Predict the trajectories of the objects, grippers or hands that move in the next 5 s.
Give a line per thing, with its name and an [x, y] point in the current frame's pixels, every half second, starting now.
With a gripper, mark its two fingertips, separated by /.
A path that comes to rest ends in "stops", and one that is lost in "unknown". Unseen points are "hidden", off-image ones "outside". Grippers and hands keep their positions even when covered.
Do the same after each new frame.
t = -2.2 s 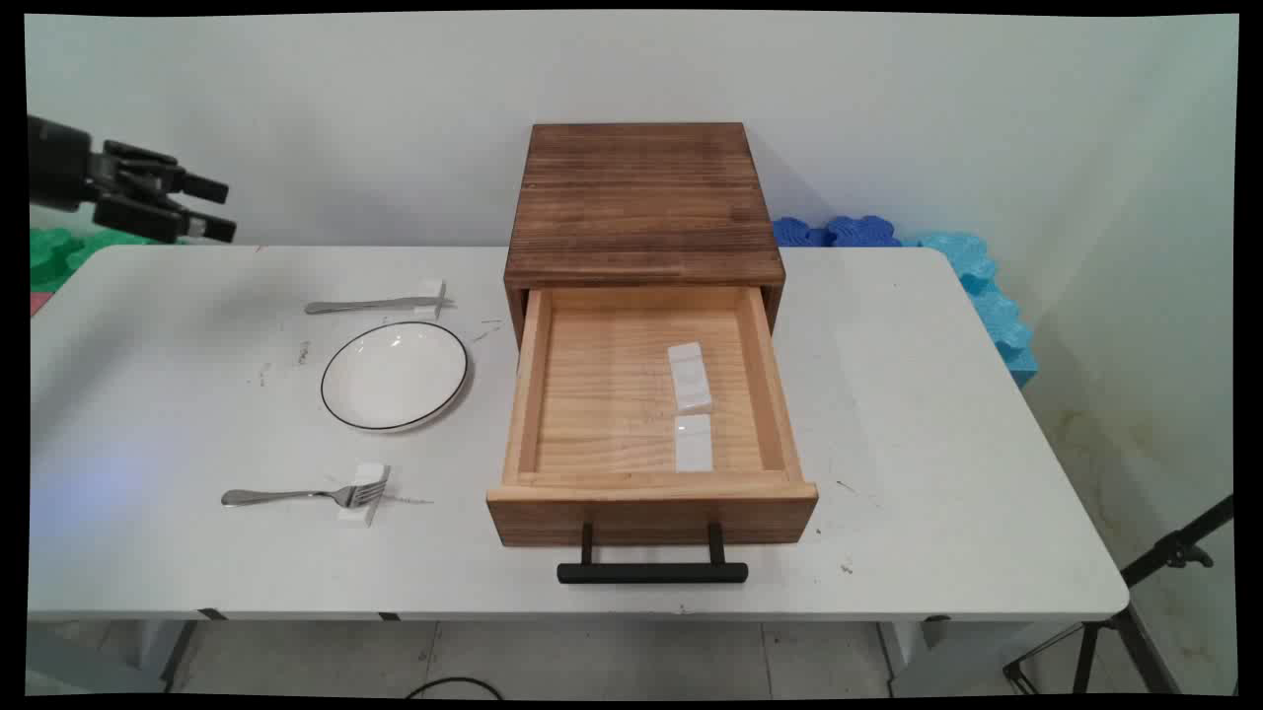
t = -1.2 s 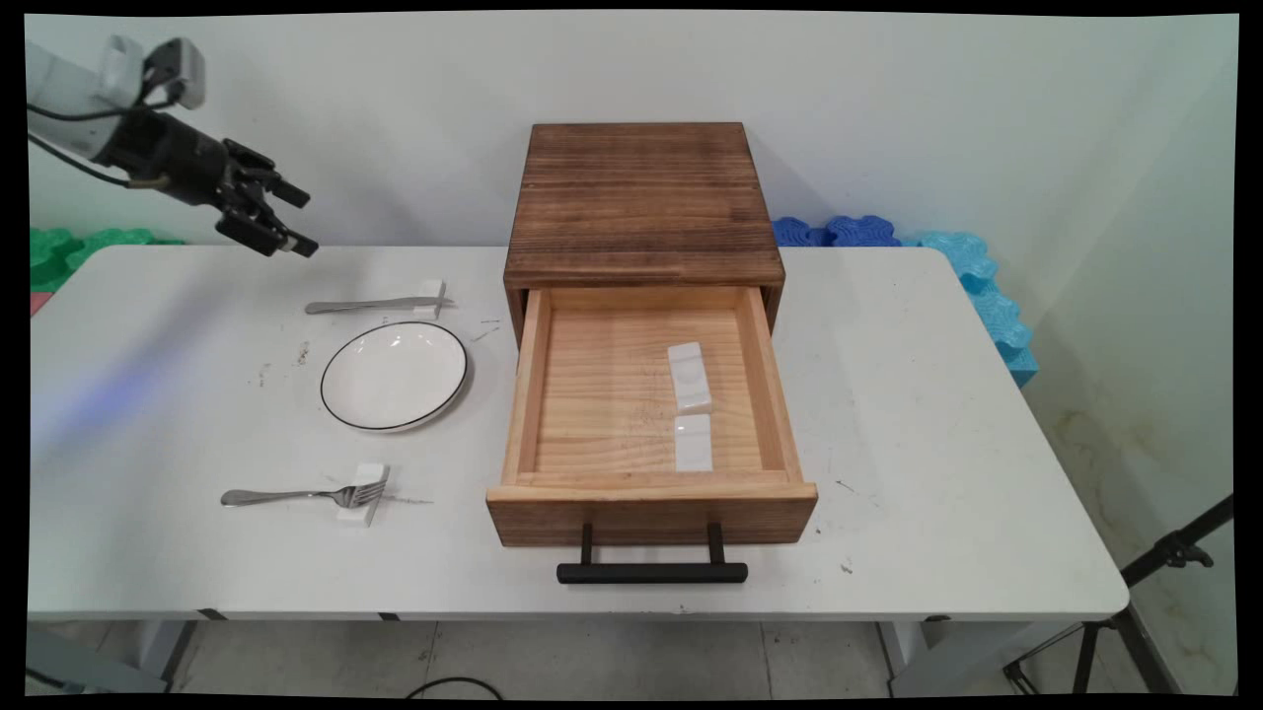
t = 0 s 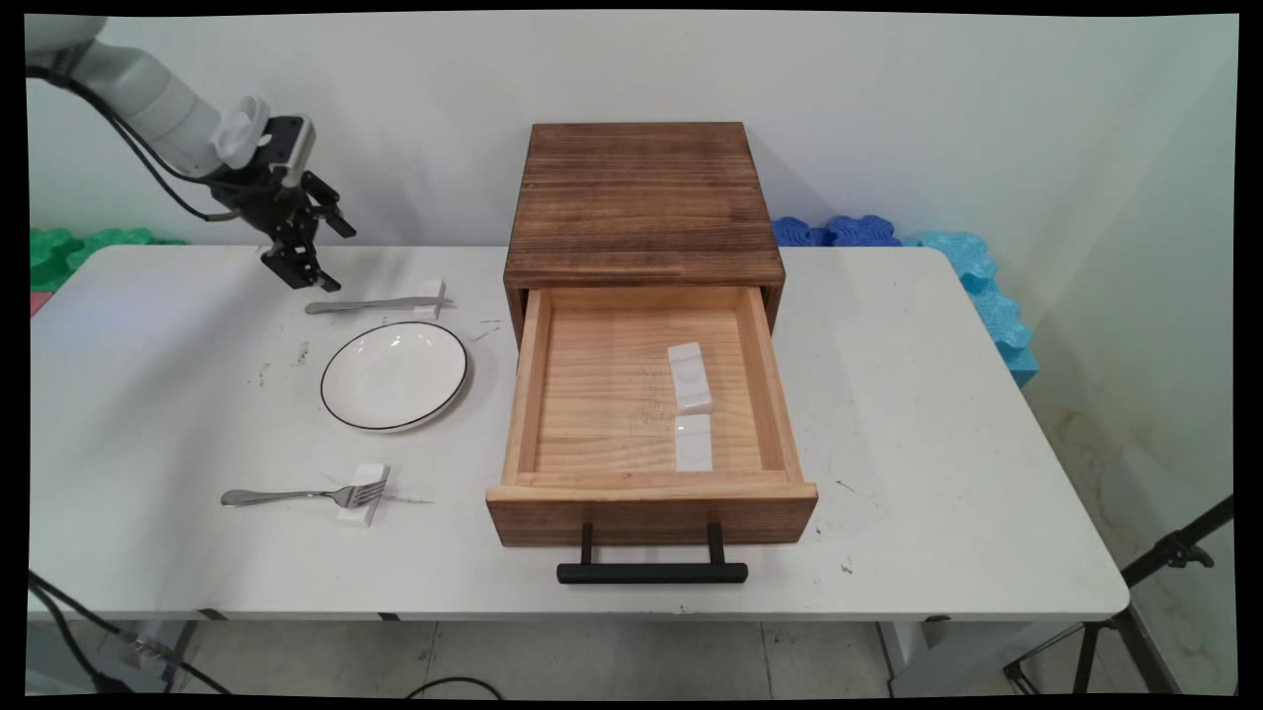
silver table knife: [379, 304] [379, 304] [379, 304] [379, 304] [379, 304] [379, 303] [380, 301] [379, 297] [371, 291] [359, 288] [349, 281]
black robot gripper: [337, 288]/[353, 233] [350, 296]/[369, 244] [362, 306]/[382, 255] [372, 314]/[392, 266] [380, 318]/[398, 272] [386, 317]/[400, 278] [389, 310]/[398, 290] [388, 302]/[394, 294] [378, 296]/[384, 288] [366, 293]/[372, 285] [359, 285]/[365, 277]

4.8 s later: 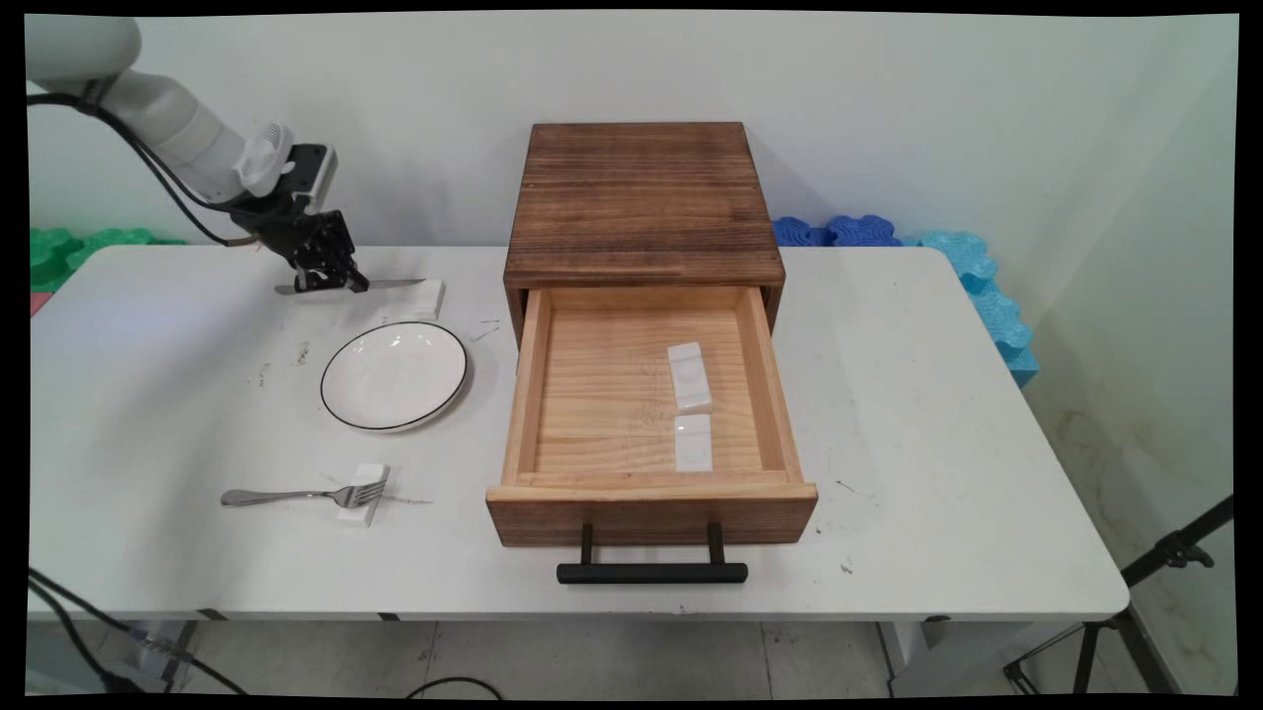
silver table knife: [351, 286] [347, 273] [359, 265] [394, 262] [438, 262] [513, 266] [587, 274] [623, 288] [645, 305] [645, 321] [638, 332]
black robot gripper: [359, 290]/[365, 282] [358, 278]/[364, 270] [372, 269]/[377, 261] [409, 266]/[413, 258] [456, 266]/[460, 257] [528, 269]/[531, 260] [598, 278]/[601, 268] [632, 292]/[636, 283] [655, 309]/[659, 299] [660, 323]/[664, 313] [654, 334]/[656, 324]

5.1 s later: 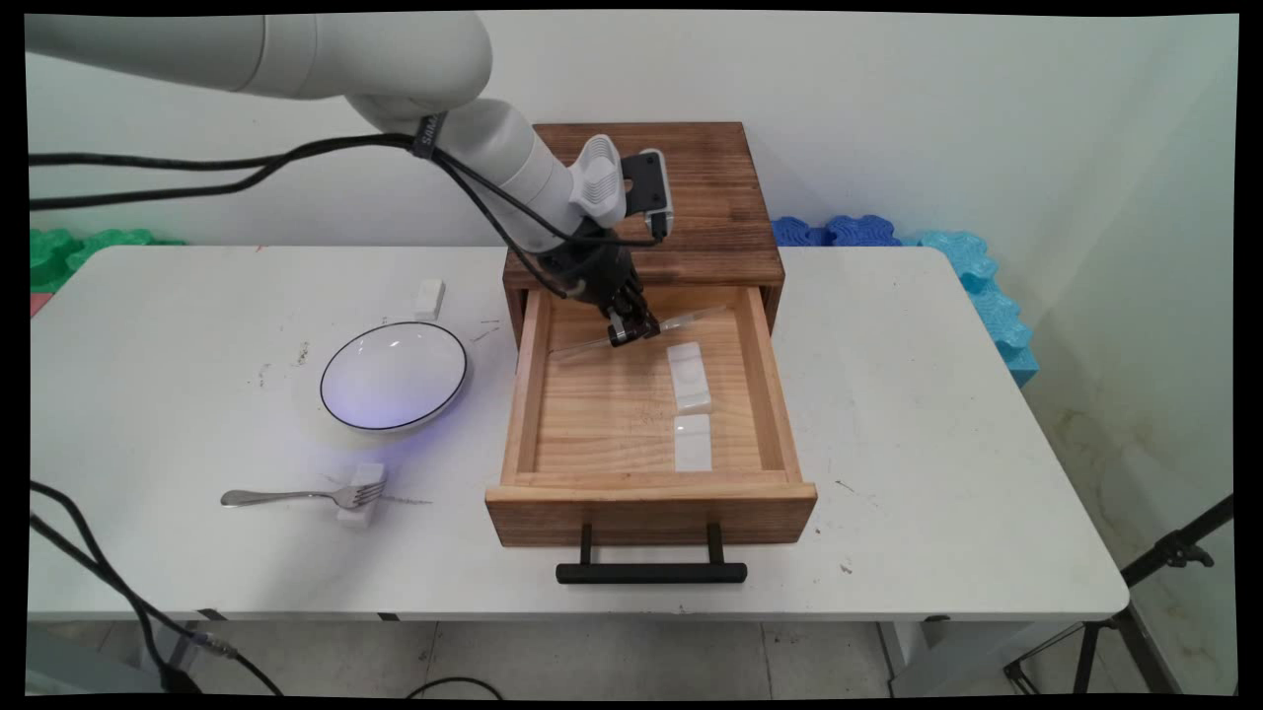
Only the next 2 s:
silver table knife: [637, 333] [638, 341] [645, 350] [647, 358] [647, 365]
black robot gripper: [653, 335]/[655, 325] [652, 341]/[656, 332] [659, 353]/[663, 343] [664, 366]/[664, 345] [667, 383]/[661, 337]

